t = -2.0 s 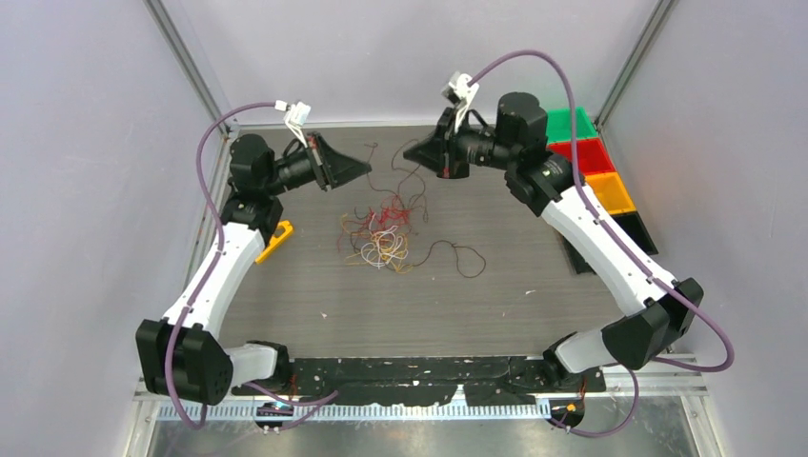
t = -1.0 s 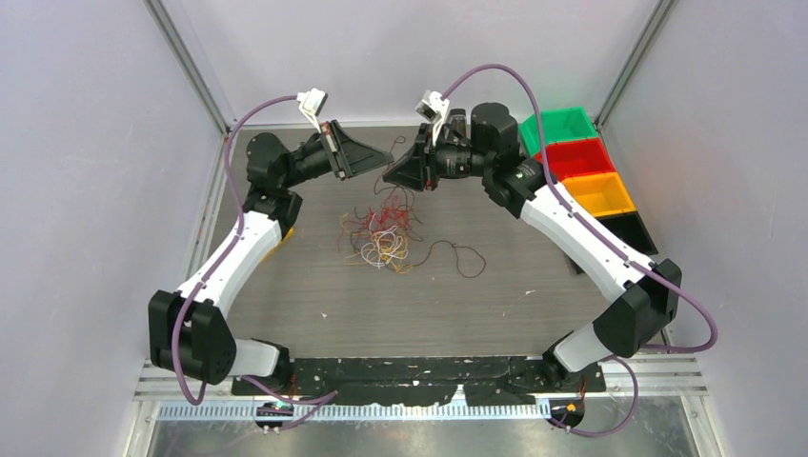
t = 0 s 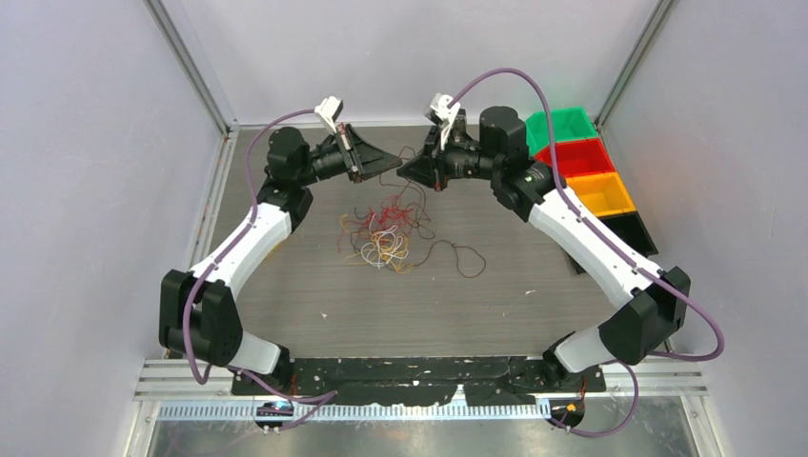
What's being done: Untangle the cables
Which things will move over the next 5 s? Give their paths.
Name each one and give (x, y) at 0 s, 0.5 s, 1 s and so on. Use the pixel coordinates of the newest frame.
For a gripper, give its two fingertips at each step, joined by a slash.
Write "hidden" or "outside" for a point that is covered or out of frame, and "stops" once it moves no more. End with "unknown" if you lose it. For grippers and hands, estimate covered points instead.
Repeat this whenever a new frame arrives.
dark brown cable: (409, 202) (476, 158) (567, 164) (587, 179) (601, 195) (598, 198) (596, 198) (587, 195) (587, 200) stops
robot's left gripper: (402, 162)/(403, 161) (375, 182)/(383, 172) (370, 176)/(382, 176) (372, 177)/(384, 178) (371, 183)/(385, 184) (370, 186)/(385, 187) (370, 188)/(385, 188) (370, 190)/(385, 190) (367, 195)/(383, 194) (367, 194)/(382, 194) (354, 213)/(371, 213)
robot's right gripper: (398, 171)/(398, 170) (466, 133)/(467, 133) (563, 142)/(564, 142) (576, 163)/(577, 162) (590, 178)/(590, 177) (603, 207)/(603, 207) (606, 204)/(606, 203) (584, 184)/(583, 184) (573, 206)/(572, 202) (588, 204)/(581, 173) (494, 193)/(496, 161)

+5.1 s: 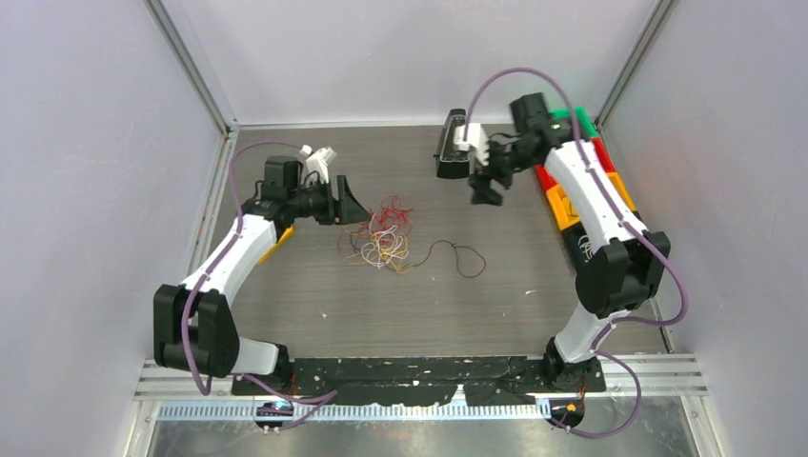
red cable: (391, 215) (391, 215) (391, 215) (392, 212) (394, 206) (397, 169) (406, 121) (414, 129) (416, 191) (412, 216) (408, 217)
white cable: (383, 245) (383, 245) (383, 245) (383, 245) (383, 246) (380, 250) (373, 254) stops
robot's left gripper: (354, 216)/(370, 215) (330, 209)/(344, 208) (347, 211)/(364, 210) (349, 210)/(366, 210) (370, 209)/(389, 212) (387, 219)/(401, 216) (365, 243)/(384, 236) (350, 246)/(372, 240) (370, 234)/(375, 234) (369, 232)/(377, 231) (376, 231)/(385, 230)
robot's right gripper: (474, 201)/(478, 171) (393, 221)/(408, 201) (396, 217)/(413, 204) (410, 220)/(418, 214) (418, 212)/(418, 211) (405, 153)/(405, 153) (441, 33)/(441, 33) outside (441, 179)/(442, 178) (423, 195)/(424, 195) (413, 222)/(417, 211)

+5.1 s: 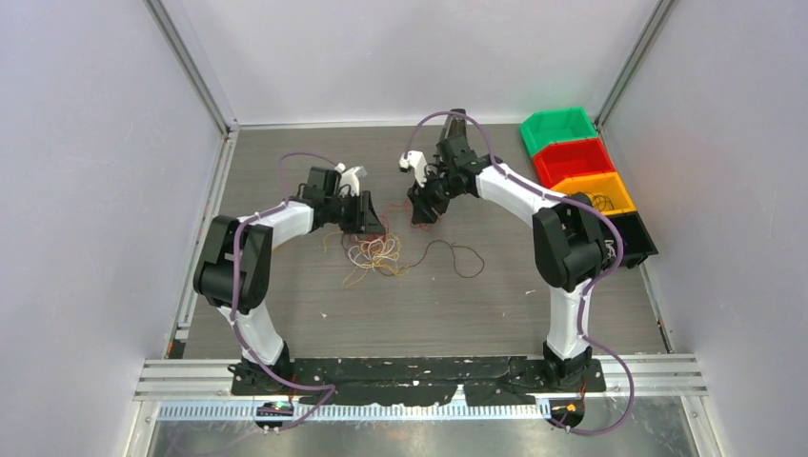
red cable: (408, 217) (408, 218) (408, 218) (415, 207) (467, 155) (533, 130) (564, 136) (569, 153) (572, 157) stops
red cable: (370, 234) (370, 234) (369, 234) (360, 240) (352, 245) stops
robot's left gripper: (376, 231)/(385, 230) (376, 230)/(384, 230) (373, 232)/(384, 231) (359, 242)/(374, 242) (346, 246)/(368, 245) (347, 241)/(370, 242) (346, 201)/(372, 210) (341, 204)/(368, 212) stops
robot's right gripper: (413, 223)/(418, 210) (409, 214)/(421, 189) (405, 226)/(416, 202) (419, 208)/(420, 208) (481, 123)/(481, 122) (533, 104)/(534, 103) (582, 126)/(583, 126) (582, 145)/(583, 144) (567, 161)/(567, 161) (585, 170)/(585, 170) (596, 161)/(597, 160)

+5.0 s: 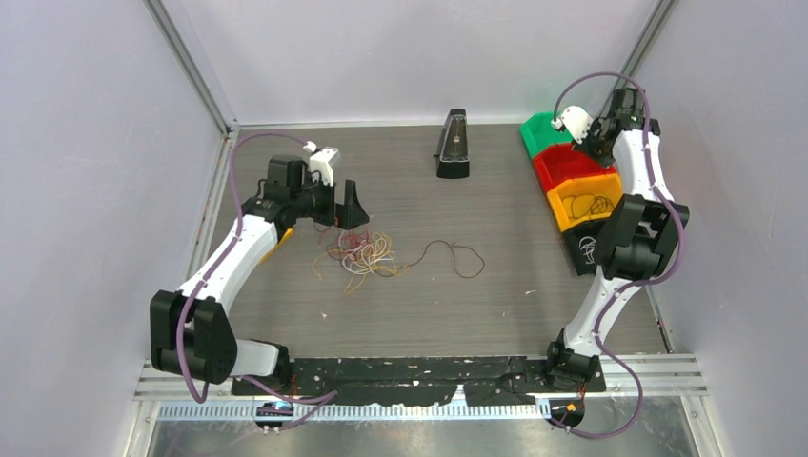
robot's left gripper: (341, 210)/(368, 218) (341, 210)/(368, 217) (341, 210)/(368, 217) (341, 211)/(368, 218) (333, 215)/(361, 221) (332, 235)/(345, 234) (336, 225)/(344, 223) (335, 233)/(348, 229) (335, 236)/(350, 232) (346, 252)/(359, 249) (344, 249)/(351, 248)
robot's right gripper: (596, 161)/(597, 160) (595, 161)/(595, 160) (579, 168)/(580, 166) (572, 168)/(582, 148) (566, 151)/(588, 131) (439, 203)/(454, 188) (387, 237)/(398, 223) (386, 248)/(398, 234) (379, 260)/(392, 245) (393, 261)/(394, 260) (396, 247)/(404, 236)

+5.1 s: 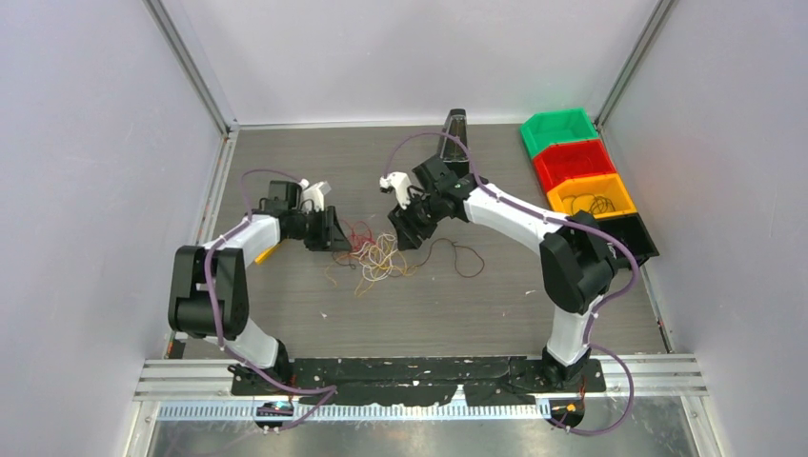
red cable: (359, 241) (359, 242) (361, 244) (366, 244) (379, 254) (375, 267) (375, 267) (372, 264) (371, 259) stops
yellow cable: (377, 263) (377, 263) (382, 264) (381, 259) (368, 232) (356, 221) (358, 227) (358, 224) (352, 199) (348, 175) (350, 154)
black cable: (444, 256) (444, 256) (444, 256) (436, 258) (394, 263) (374, 262) (378, 261) (376, 258) (372, 244) (369, 231) (369, 224)
robot's left gripper: (343, 248)/(351, 247) (347, 260)/(359, 262) (349, 296)/(365, 297) (365, 287)/(366, 287) (350, 216)/(350, 217) (351, 207)/(352, 207) (352, 198)/(352, 198) (356, 198)/(356, 197) (354, 169)/(354, 169) (338, 129)/(338, 129) (311, 90)/(311, 90)
robot's right gripper: (400, 249)/(408, 236) (393, 265)/(400, 249) (381, 266)/(394, 253) (386, 261)/(397, 250) (396, 259)/(406, 247) (424, 229)/(439, 211) (376, 234)/(392, 196) (357, 194)/(367, 183) (362, 195)/(363, 193) (400, 229)/(400, 228) (416, 227)/(416, 226)

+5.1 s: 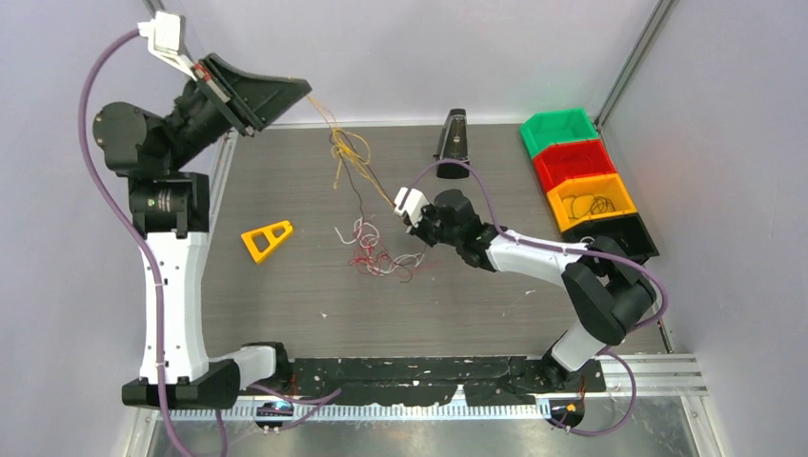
red cable: (377, 260) (364, 239) (391, 262) (391, 268) (391, 271) (390, 263) (389, 259) (389, 264) (388, 257) (415, 253) (427, 255)
white cable: (376, 246) (359, 227) (372, 245) (372, 254) (369, 258) (371, 252) (377, 250) (382, 257) (380, 248) (402, 238) (414, 251)
yellow cable: (350, 151) (343, 158) (388, 255) (377, 279) (377, 280) (374, 270) (377, 260) (386, 248) (391, 182) (439, 172) (425, 183)
black cable: (369, 223) (365, 218) (419, 275) (423, 279) (423, 279) (420, 277) (418, 280) (417, 284) (411, 263) (424, 231) (429, 259)
robot's left gripper: (306, 80)/(306, 80) (299, 75)/(299, 75) (351, 226)/(352, 226) (341, 259)/(342, 259) (341, 261)/(341, 261) (332, 262)/(334, 261) (323, 208)/(347, 226) (372, 203)/(386, 215) (359, 244)/(371, 247) (346, 254)/(368, 258) (417, 210)/(433, 228)
robot's right gripper: (412, 224)/(413, 224) (401, 233)/(404, 226) (418, 250)/(427, 219) (400, 261)/(407, 246) (383, 277)/(385, 261) (384, 258)/(385, 257) (381, 212)/(382, 212) (372, 173)/(372, 172) (422, 47)/(423, 46) outside (421, 52)/(422, 51)

